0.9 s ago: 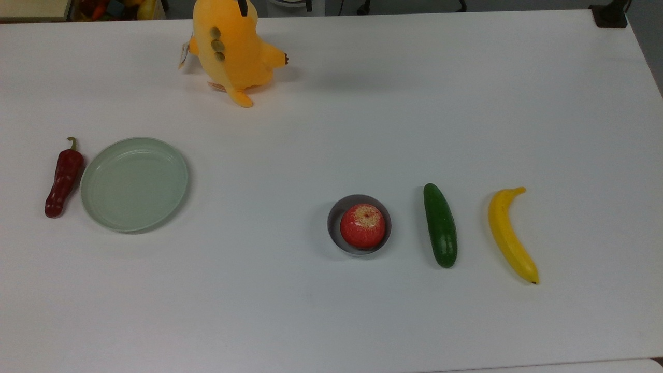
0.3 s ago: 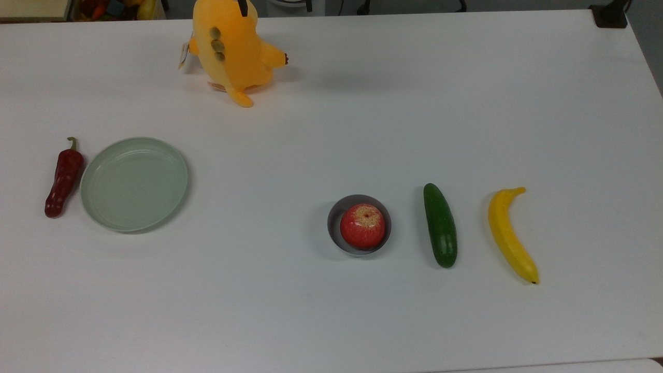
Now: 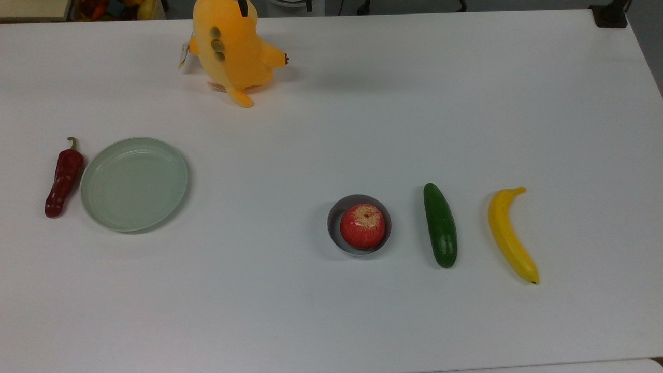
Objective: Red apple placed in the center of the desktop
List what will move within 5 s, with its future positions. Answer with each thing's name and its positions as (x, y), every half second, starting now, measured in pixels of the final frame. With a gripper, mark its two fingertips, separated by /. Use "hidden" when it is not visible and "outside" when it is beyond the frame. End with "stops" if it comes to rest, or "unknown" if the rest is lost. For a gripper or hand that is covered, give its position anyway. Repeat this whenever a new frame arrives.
red apple: (363, 226) (363, 226) (363, 226) (363, 226) (363, 226) (363, 226) (360, 227) (359, 226) (357, 219) (339, 187) (297, 138)
gripper: (247, 12)/(306, 8) (252, 25)/(309, 20) (276, 85)/(332, 82) (337, 172)/(392, 172) (336, 224)/(386, 225) (343, 226)/(392, 226) (339, 229)/(383, 229) (342, 231)/(378, 231) (343, 227)/(380, 227) (327, 199)/(367, 200) (275, 137)/(314, 135)

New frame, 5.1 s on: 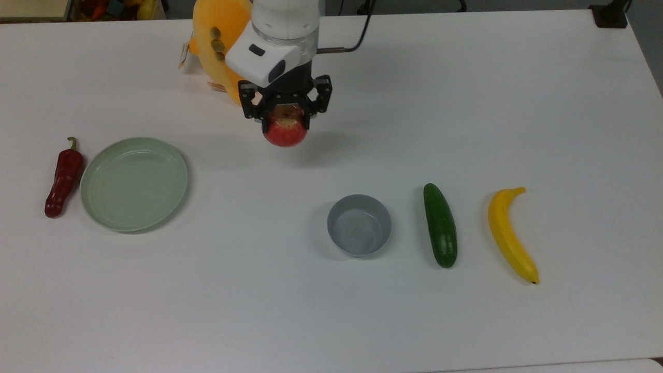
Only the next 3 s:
gripper: (266, 129)/(304, 126) (259, 122)/(292, 118) (261, 133)/(293, 129) (262, 138)/(293, 134) (255, 135)/(299, 131) (244, 116)/(292, 114) (235, 53)/(291, 57)

